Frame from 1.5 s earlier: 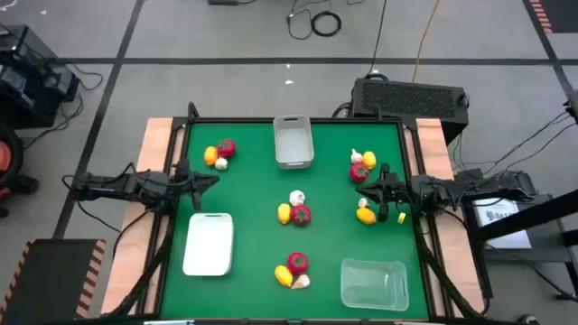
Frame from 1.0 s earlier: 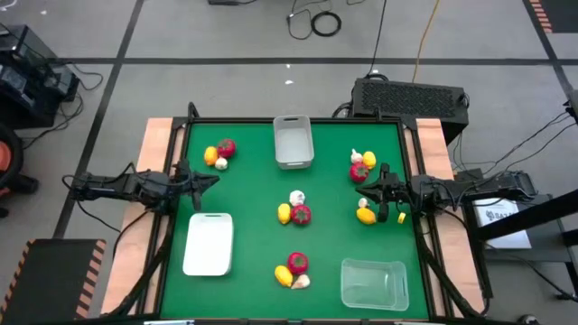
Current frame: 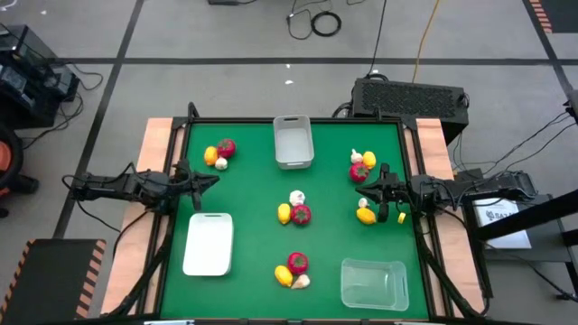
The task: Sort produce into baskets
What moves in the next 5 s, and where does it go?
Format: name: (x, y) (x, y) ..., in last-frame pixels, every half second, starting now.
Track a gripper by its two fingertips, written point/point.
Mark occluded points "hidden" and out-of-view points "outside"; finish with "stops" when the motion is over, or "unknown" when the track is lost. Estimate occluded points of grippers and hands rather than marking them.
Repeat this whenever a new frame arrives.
robot's left gripper: (219, 178)/(219, 179) (219, 178)/(219, 179) (219, 178)/(219, 179) (219, 178)/(219, 179) (219, 175)/(220, 176) (214, 159)/(215, 162) (226, 135)/(233, 151) (250, 144)/(258, 163) stops
robot's right gripper: (355, 189)/(355, 189) (355, 189)/(355, 189) (355, 189)/(355, 189) (357, 184)/(357, 184) (357, 170)/(357, 169) (342, 168)/(343, 163) (348, 164)/(353, 150) (354, 171)/(365, 152) (350, 167)/(364, 150) (352, 178)/(366, 164) (351, 181)/(364, 167)

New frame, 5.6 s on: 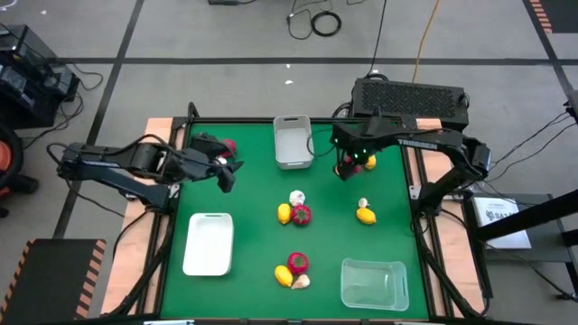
red tomato: (350, 165) (310, 143) (294, 131) (293, 129) (294, 134) (294, 139) stops
robot's left gripper: (231, 148)/(242, 161) (212, 150)/(225, 162) (206, 150)/(217, 161) (210, 153)/(218, 163) (212, 153)/(220, 163) (214, 152)/(223, 161) (215, 146)/(224, 153) (221, 141)/(232, 150) (219, 135)/(231, 144) (218, 139)/(232, 150) (220, 144)/(233, 155)
robot's right gripper: (345, 169)/(357, 159) (302, 145)/(315, 136) (283, 138)/(295, 128) (288, 132)/(301, 123) (289, 136)/(303, 126) (287, 142)/(299, 128) (292, 170)/(298, 150) (302, 173)/(308, 152) stops

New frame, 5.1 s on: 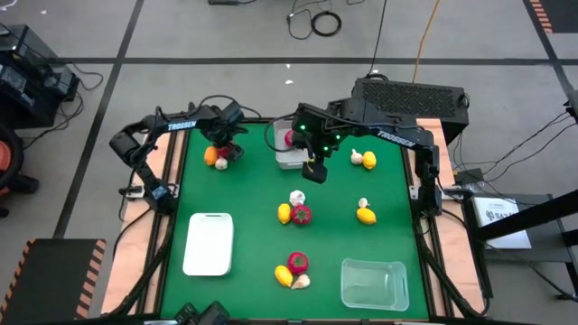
red tomato: (226, 149) (249, 144) (272, 139) (285, 144) (293, 150) (292, 153) stops
robot's left gripper: (220, 145)/(233, 156) (223, 144)/(233, 153) (269, 139)/(279, 147) (289, 147)/(300, 154) (288, 143)/(300, 151) (287, 142)/(302, 151) (268, 132)/(279, 148) (244, 139)/(250, 159) (241, 162)/(241, 182) (246, 166)/(246, 187) (246, 166)/(246, 187)
robot's right gripper: (304, 173)/(309, 152) (311, 165)/(316, 143) (331, 146)/(340, 123) (338, 146)/(346, 122) (343, 152)/(346, 126) (350, 150)/(354, 123) (332, 168)/(337, 143) (294, 234)/(298, 211) (291, 269)/(291, 245) (296, 275)/(293, 251) (297, 272)/(294, 249)

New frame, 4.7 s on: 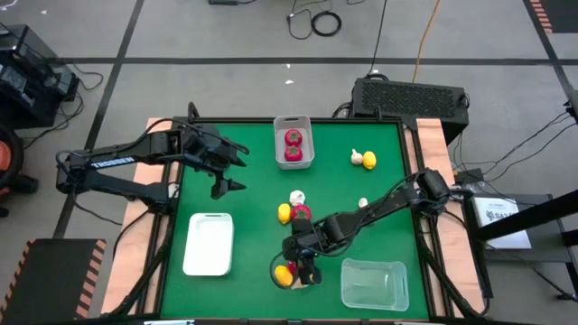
red tomato: (297, 263) (297, 263) (297, 263) (297, 250) (297, 195) (297, 157) (298, 145) stops
robot's left gripper: (246, 166)/(246, 187) (246, 166)/(246, 187) (247, 165)/(247, 186) (247, 165)/(246, 186) (247, 165)/(246, 186) (242, 153)/(249, 172) (240, 142)/(252, 156) (238, 139)/(252, 152) (238, 144)/(249, 161) (226, 153)/(234, 173) (224, 159)/(229, 180)
robot's right gripper: (295, 273)/(292, 249) (297, 273)/(294, 251) (295, 273)/(293, 251) (297, 265)/(297, 248) (287, 198)/(292, 180) (295, 143)/(304, 129) (295, 139)/(301, 122) (298, 140)/(304, 122) (303, 165)/(308, 146) (307, 206)/(316, 188) (305, 222)/(317, 202)

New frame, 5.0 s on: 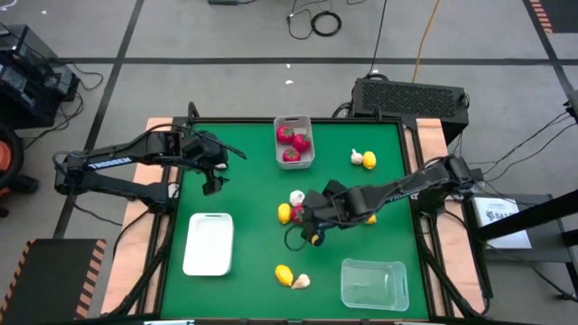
red tomato: (301, 215) (301, 215) (301, 215) (301, 215) (301, 215) (301, 215) (299, 211) (296, 166) (297, 129) (300, 118) (300, 125)
robot's left gripper: (224, 159)/(229, 180) (224, 160)/(233, 176) (231, 152)/(240, 167) (236, 153)/(246, 169) (239, 156)/(248, 172) (239, 157)/(248, 173) (240, 156)/(249, 173) (240, 157)/(249, 173) (240, 153)/(251, 167) (240, 149)/(252, 160) (242, 147)/(254, 158)
robot's right gripper: (305, 222)/(317, 202) (308, 218)/(313, 195) (306, 218)/(306, 196) (301, 221)/(300, 200) (298, 226)/(296, 205) (299, 225)/(298, 205) (298, 224)/(298, 207) (281, 176)/(282, 157) (291, 126)/(298, 111) (293, 124)/(300, 110) (295, 125)/(303, 108)

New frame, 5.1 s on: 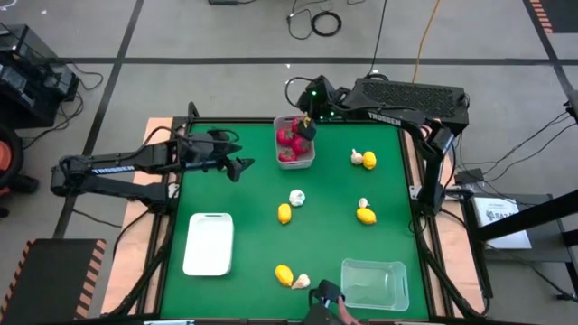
robot's left gripper: (243, 148)/(254, 160) (244, 157)/(254, 171) (245, 172)/(251, 191) (270, 190)/(268, 213) (297, 188)/(299, 210) (301, 174)/(313, 191) (301, 178)/(310, 196) (307, 181)/(310, 202) (307, 186)/(309, 206) (306, 190)/(308, 206) (304, 191)/(305, 200)
robot's right gripper: (295, 125)/(304, 108) (299, 129)/(305, 121) (295, 168)/(297, 165) (302, 226)/(304, 223) (337, 226)/(338, 223) (365, 218)/(366, 214) (356, 218)/(356, 214) (338, 219)/(338, 216) (334, 222)/(334, 219) stops

